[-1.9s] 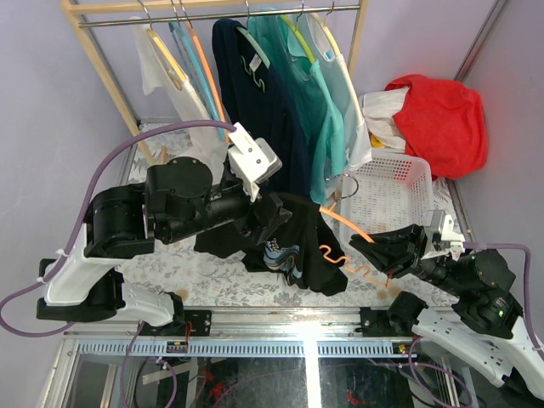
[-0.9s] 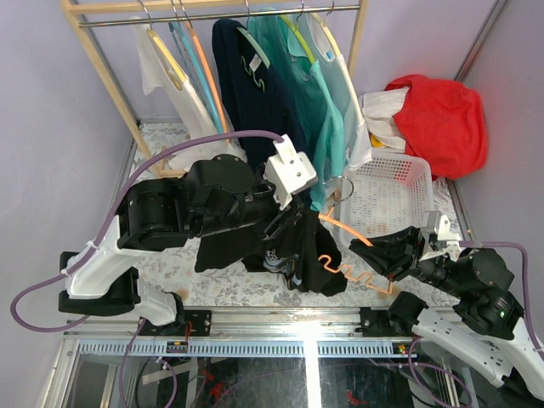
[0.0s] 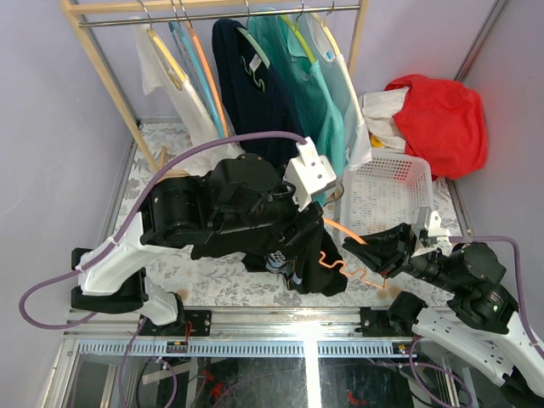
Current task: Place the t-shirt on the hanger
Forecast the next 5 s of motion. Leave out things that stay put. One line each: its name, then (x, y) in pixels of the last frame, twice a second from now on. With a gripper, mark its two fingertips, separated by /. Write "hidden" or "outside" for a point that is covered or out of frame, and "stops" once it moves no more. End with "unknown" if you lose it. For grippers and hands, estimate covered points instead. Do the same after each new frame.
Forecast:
black printed t-shirt: (279, 247) (279, 245) (279, 244) (275, 248) (272, 251) (278, 253) (280, 258) (281, 263) (281, 267) stops
orange hanger: (331, 241) (333, 239) (335, 238) (333, 244) (331, 247) (333, 235) (322, 224) (316, 225) (310, 226) stops
robot's left gripper: (305, 200)/(316, 220) (286, 189)/(303, 218) (283, 187)/(301, 216) (295, 199)/(304, 217) (299, 211)/(302, 220) (294, 210)/(297, 217) (284, 208)/(284, 208) (278, 221)/(278, 221) stops
robot's right gripper: (342, 242)/(343, 239) (349, 240)/(351, 236) (352, 242)/(353, 238) (347, 244)/(348, 240) (344, 244)/(345, 240) (347, 239)/(350, 230) (373, 233)/(382, 221) (356, 216)/(371, 208) (319, 228)/(346, 209) (310, 221)/(334, 220) (316, 219)/(329, 234)

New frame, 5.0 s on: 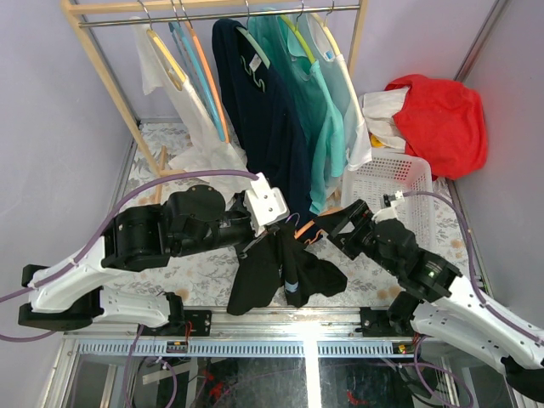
orange hanger: (309, 229) (306, 229) (310, 224) (315, 223) (312, 223) (314, 219) (314, 218) (317, 214) (320, 211) (319, 208) (317, 207)
robot's left gripper: (277, 225)/(277, 225) (275, 224)/(275, 224) (275, 226)/(275, 226) (270, 217)/(273, 222) (271, 218)/(276, 227) (268, 233)/(275, 246) (276, 239)/(283, 253) (287, 237)/(288, 239) (297, 227)/(300, 232) (305, 220)/(310, 227) (309, 214)/(314, 221)
robot's right gripper: (314, 219)/(327, 235) (304, 209)/(312, 228) (305, 212)/(305, 212) (320, 204)/(320, 204) (322, 198)/(322, 198) (328, 192)/(328, 193) (328, 192)/(328, 192) (331, 190)/(331, 190) (333, 189)/(333, 189) (328, 187)/(328, 187) (325, 188)/(325, 188)

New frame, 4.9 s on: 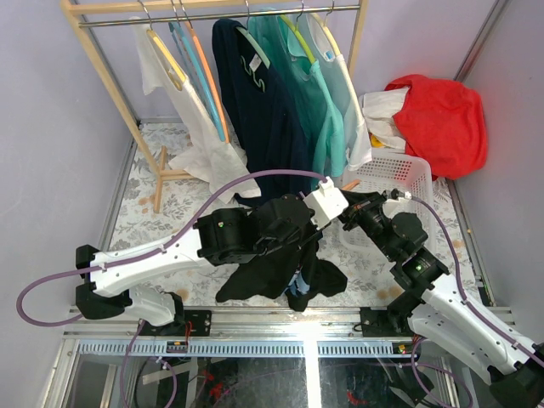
black printed t-shirt: (284, 267) (281, 265) (278, 264) (270, 264) (265, 263) (265, 261) (265, 261) (266, 260) stops
orange hanger: (317, 207) (316, 206) (312, 207) (302, 210) (301, 210) (303, 209) (304, 209) (306, 207) (305, 205) (300, 201) (306, 206)
robot's left gripper: (309, 215)/(314, 222) (310, 212)/(311, 213) (305, 214)/(306, 216) (283, 215)/(284, 217) (279, 217)/(280, 218) (279, 216)/(280, 217) (280, 216)/(281, 217) (282, 214)/(283, 215) (282, 213)/(283, 215) (274, 211)/(275, 213) (276, 217)/(276, 219)
robot's right gripper: (326, 188)/(326, 189) (326, 187)/(326, 187) (325, 188)/(319, 201) (330, 215)/(336, 225) (319, 233)/(329, 238) (313, 233)/(322, 237) (313, 235)/(321, 238) (314, 237)/(320, 239) (307, 242)/(310, 243) (321, 240)/(321, 240) (314, 239)/(314, 239)

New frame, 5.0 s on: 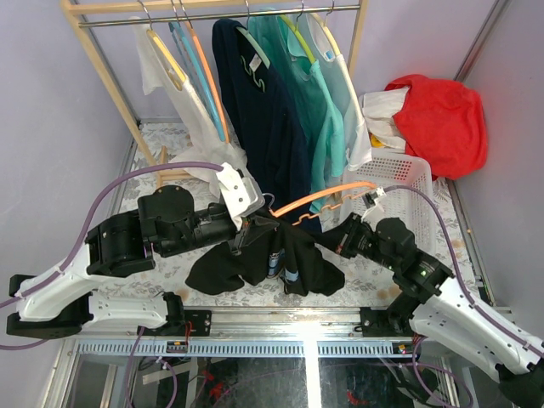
black printed t-shirt: (266, 257) (267, 255) (271, 254) (273, 251) (279, 245) (285, 240) (288, 232) (285, 228) (269, 233) (268, 235) (273, 249)
orange hanger: (306, 207) (301, 208) (295, 212) (290, 217) (295, 220) (310, 214) (311, 203) (296, 197) (274, 205) (273, 212) (281, 230)
robot's left gripper: (276, 217)/(277, 219) (271, 220)/(272, 222) (268, 224)/(269, 226) (262, 230)/(263, 232) (266, 231)/(267, 233) (288, 222)/(289, 224) (294, 206)/(296, 208) (298, 201)/(299, 202) (261, 209)/(262, 211) (256, 218)/(257, 219) (266, 233)/(267, 235)
robot's right gripper: (314, 237)/(314, 237) (331, 211)/(331, 211) (348, 208)/(348, 208) (360, 204)/(360, 204) (368, 195)/(368, 195) (349, 187)/(349, 187) (334, 182)/(334, 182) (307, 193)/(307, 193) (289, 208)/(296, 195) (304, 213)/(312, 185) (302, 223)/(310, 194)

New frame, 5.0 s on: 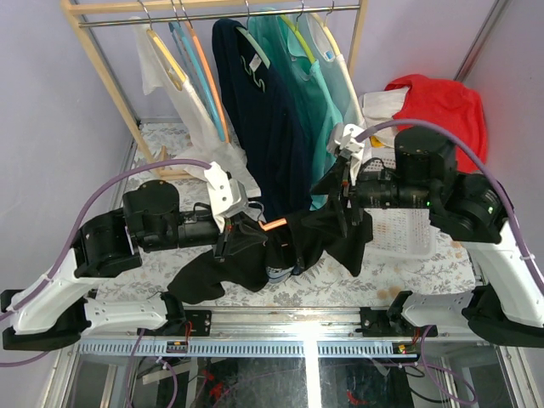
black printed t-shirt: (273, 249) (279, 253) (286, 255) (301, 254) (316, 247) (327, 247) (323, 244) (313, 231) (335, 198) (330, 192) (331, 222)
orange hanger: (280, 229) (285, 236) (291, 237) (302, 232) (320, 224) (337, 223) (337, 219) (337, 201) (365, 148) (349, 144) (340, 184)
robot's left gripper: (266, 233)/(266, 235) (270, 238)/(271, 240) (274, 239)/(274, 241) (243, 209)/(249, 220) (205, 202)/(221, 216) (209, 199)/(236, 218) (208, 200)/(208, 200) (164, 190)/(164, 190) (149, 169)/(166, 171) (172, 153)/(191, 158) (203, 139)/(232, 155)
robot's right gripper: (302, 223)/(310, 193) (307, 242)/(312, 212) (309, 241)/(308, 238) (326, 230)/(327, 226) (351, 219)/(353, 216) (368, 224)/(370, 221) (369, 223)/(371, 219) (372, 210)/(374, 207) (395, 167)/(398, 165) (385, 148)/(388, 145) (372, 202)/(374, 199)

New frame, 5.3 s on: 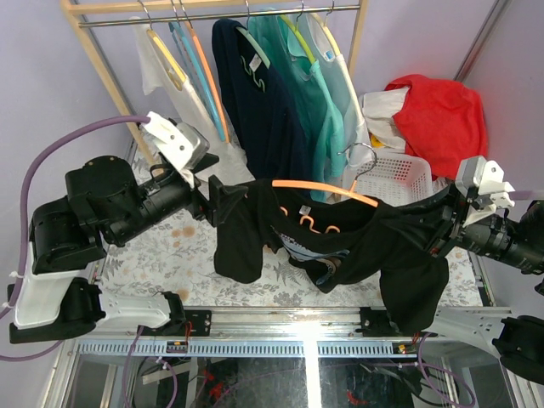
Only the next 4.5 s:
black printed t-shirt: (334, 245) (334, 249) (331, 255) (325, 254) (319, 251) (314, 248) (312, 253) (310, 257) (315, 249) (321, 223)
orange hanger: (338, 213) (335, 219) (331, 217) (327, 211) (323, 207) (320, 203) (316, 208) (314, 212) (323, 202) (336, 169)
robot's left gripper: (219, 159)/(245, 185) (251, 178)/(267, 202) (270, 202)/(271, 204) (263, 202)/(264, 203) (250, 196)/(250, 197) (257, 200)/(258, 202) (251, 205)/(252, 206) (252, 207)/(252, 208) (249, 193)/(252, 198) (194, 158)/(201, 163)
robot's right gripper: (377, 215)/(379, 211) (373, 222)/(374, 218) (367, 217)/(369, 213) (367, 221)/(372, 208) (392, 231)/(406, 207) (356, 205)/(374, 175) (351, 212)/(367, 183) (343, 230)/(353, 204) (346, 212)/(347, 210) (383, 183)/(385, 181)

